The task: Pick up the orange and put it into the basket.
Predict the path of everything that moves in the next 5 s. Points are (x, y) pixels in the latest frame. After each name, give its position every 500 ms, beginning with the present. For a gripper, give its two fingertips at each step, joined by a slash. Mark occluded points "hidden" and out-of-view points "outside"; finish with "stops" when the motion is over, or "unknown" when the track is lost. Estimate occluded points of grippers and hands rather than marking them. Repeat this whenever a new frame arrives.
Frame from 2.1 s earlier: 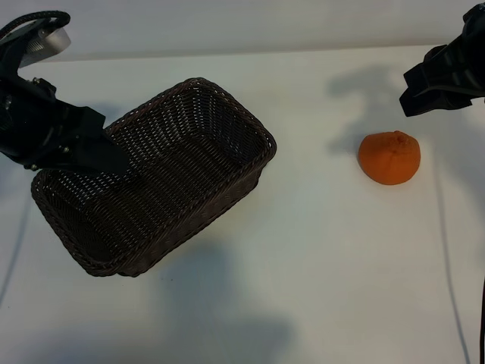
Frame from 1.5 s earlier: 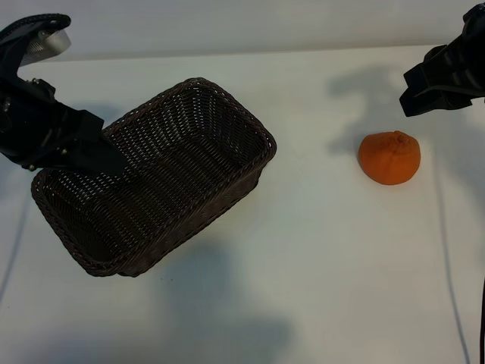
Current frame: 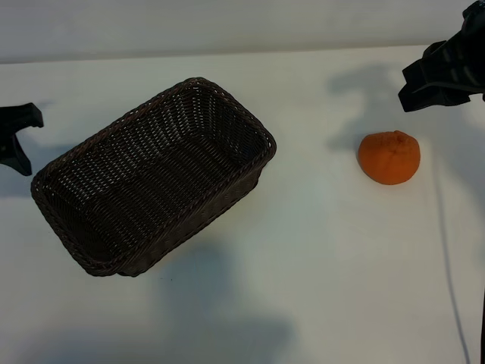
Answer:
dark brown wicker basket: (154, 177) (154, 177) (154, 177) (154, 177) (157, 181) (173, 200) (166, 181) (148, 163) (144, 163) (152, 152) (188, 129)
robot's left gripper: outside/(24, 167) (20, 200)/(50, 187) (31, 214)/(59, 200) (35, 211)/(63, 197) (67, 231)/(91, 216) (78, 236)/(87, 231) (67, 205)/(76, 200) (41, 171)/(52, 168) (38, 169)/(48, 168) (50, 155)/(60, 152) (88, 145)/(97, 142)
robot's right gripper: (406, 102)/(431, 96) (405, 101)/(431, 94) (404, 96)/(430, 90) (404, 96)/(430, 90) (403, 92)/(429, 86) (402, 91)/(427, 85) (401, 91)/(427, 85) (401, 91)/(427, 85) (401, 91)/(427, 85) (397, 91)/(423, 85) (397, 92)/(423, 87)

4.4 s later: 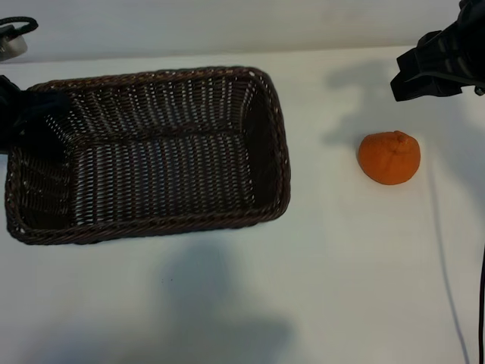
dark brown wicker basket: (148, 155) (184, 131) (209, 120) (217, 126) (226, 132) (231, 137) (232, 142) (233, 147) (235, 151) stops
robot's left gripper: (47, 156)/(57, 154) (82, 149)/(91, 147) (127, 121)/(136, 119) (136, 138)/(144, 136) (146, 134)/(154, 132) (148, 136)/(156, 134) (151, 147)/(159, 145) (154, 150)/(161, 149) (153, 147)/(166, 144) (151, 137)/(171, 132) (149, 143)/(170, 138)

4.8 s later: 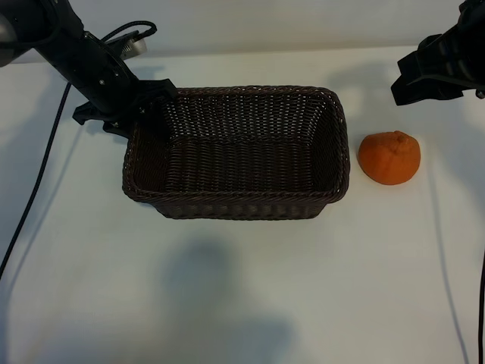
robot's left gripper: (150, 142)/(170, 137) (149, 146)/(169, 141) (140, 138)/(161, 134) (136, 123)/(157, 119) (111, 76)/(135, 73) (101, 86)/(125, 83) (111, 128)/(134, 128) stops
robot's right gripper: (398, 95)/(423, 90) (398, 95)/(423, 90) (398, 95)/(423, 90) (398, 95)/(423, 90) (398, 95)/(423, 90) (398, 95)/(423, 90) (397, 93)/(423, 88) (397, 93)/(423, 88) (397, 92)/(423, 87) (411, 92)/(434, 84) (414, 113)/(449, 99)

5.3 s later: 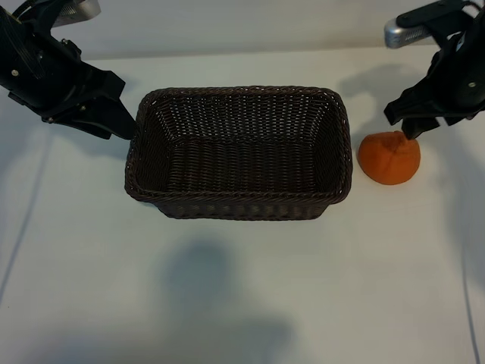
orange: (389, 158) (390, 158) (391, 159) (392, 159) (403, 157) (433, 136) (440, 129) (437, 127) (428, 128) (396, 127) (315, 119)
robot's right gripper: (410, 133)/(445, 121) (387, 141)/(419, 133) (384, 149)/(415, 140) (392, 155)/(414, 148) (411, 151)/(416, 150) (442, 124)/(448, 123) (452, 115)/(458, 113) (441, 117)/(447, 115) (436, 117)/(442, 116) (411, 115)/(416, 114) (320, 111)/(325, 108)

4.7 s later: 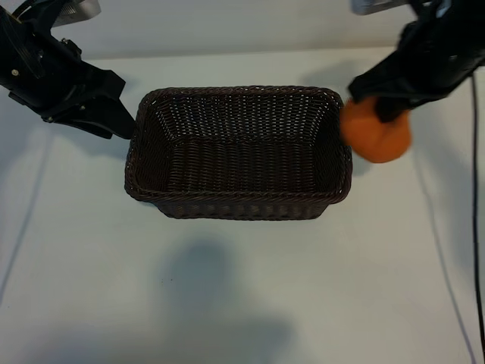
orange: (375, 127) (282, 115) (262, 126) (253, 133) (249, 137) (250, 145) (253, 162) stops
robot's right gripper: (381, 115)/(387, 114) (287, 107)/(292, 105) (265, 119)/(270, 116) (254, 131)/(259, 128) (249, 133)/(254, 131) (250, 141)/(254, 139) (248, 157)/(266, 147) (246, 162)/(272, 148) (256, 140)/(283, 123) (273, 141)/(298, 122) (317, 125)/(343, 106)

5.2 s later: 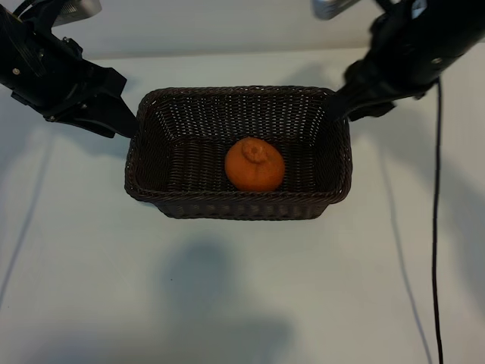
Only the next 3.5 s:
robot's right gripper: (350, 113)/(377, 96) (427, 121)/(454, 109) (445, 139)/(470, 129) (460, 115)/outside (447, 113)/(474, 104) (434, 107)/(462, 100) stops

